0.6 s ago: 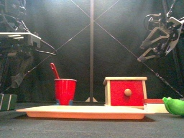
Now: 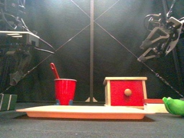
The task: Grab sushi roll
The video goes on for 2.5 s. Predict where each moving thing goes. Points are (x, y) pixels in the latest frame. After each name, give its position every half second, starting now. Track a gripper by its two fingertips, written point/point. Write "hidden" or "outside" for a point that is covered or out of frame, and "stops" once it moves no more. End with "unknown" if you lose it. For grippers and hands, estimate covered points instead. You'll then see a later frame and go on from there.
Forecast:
left gripper: (12, 85)/(15, 84) (1, 88)/(5, 87) (3, 92)/(8, 90) (4, 98)/(9, 95) (3, 105)/(8, 100) (1, 106)/(6, 101)

